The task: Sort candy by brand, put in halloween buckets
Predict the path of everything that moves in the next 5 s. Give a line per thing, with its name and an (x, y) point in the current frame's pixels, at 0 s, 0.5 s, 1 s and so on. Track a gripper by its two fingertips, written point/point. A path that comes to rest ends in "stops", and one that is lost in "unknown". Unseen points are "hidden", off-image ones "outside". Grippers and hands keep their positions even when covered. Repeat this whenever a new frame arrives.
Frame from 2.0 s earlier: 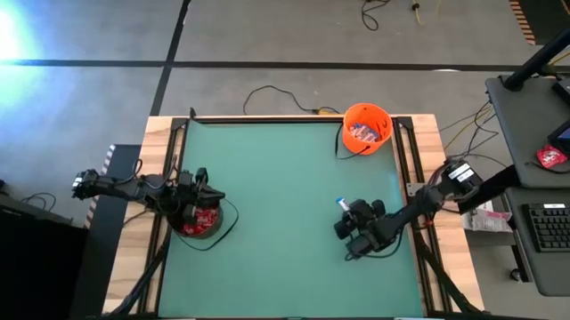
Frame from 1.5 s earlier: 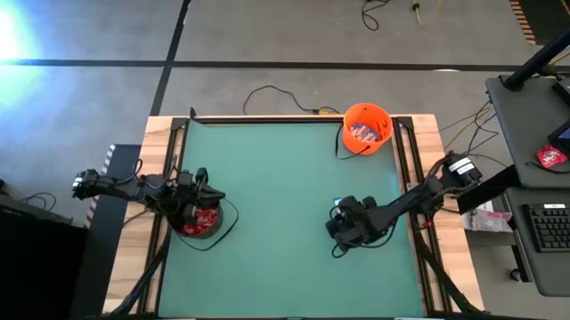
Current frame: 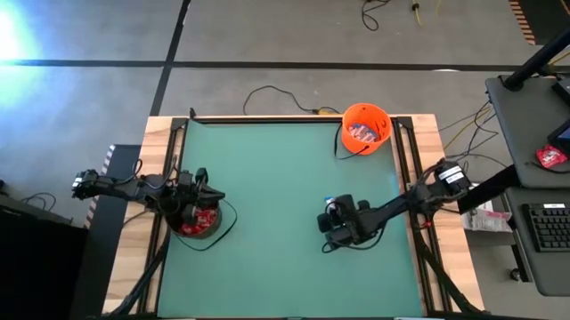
blue and white wrapped candy: (331, 204) (334, 202) hidden (345, 198) (346, 198) (346, 197) (345, 196) (346, 195) hidden hidden hidden
robot's right gripper: (335, 213)/(338, 212) (340, 206)/(343, 205) (345, 200)/(345, 200) (348, 203)/(352, 202) (346, 202)/(358, 200) (343, 202)/(351, 200) (346, 202)/(351, 201) (348, 190)/(354, 189) (360, 152)/(366, 151) (366, 117)/(371, 118) (362, 128)/(366, 129)

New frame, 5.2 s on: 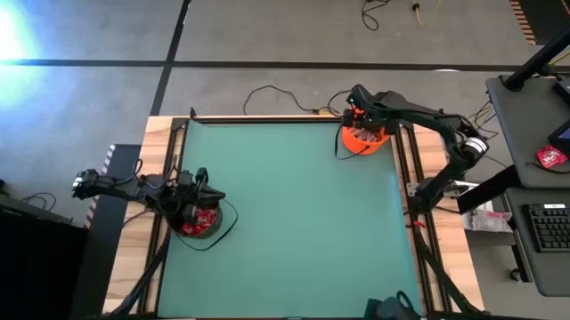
robot's right gripper: (362, 126)/(367, 127) (376, 112)/(386, 114) (382, 129)/(390, 130) (368, 144)/(374, 142) (361, 156)/(366, 153) (374, 158)/(377, 155) (369, 187)/(369, 184) (359, 183)/(360, 181) (363, 178)/(363, 176) (361, 182)/(361, 181) (360, 176)/(360, 176)

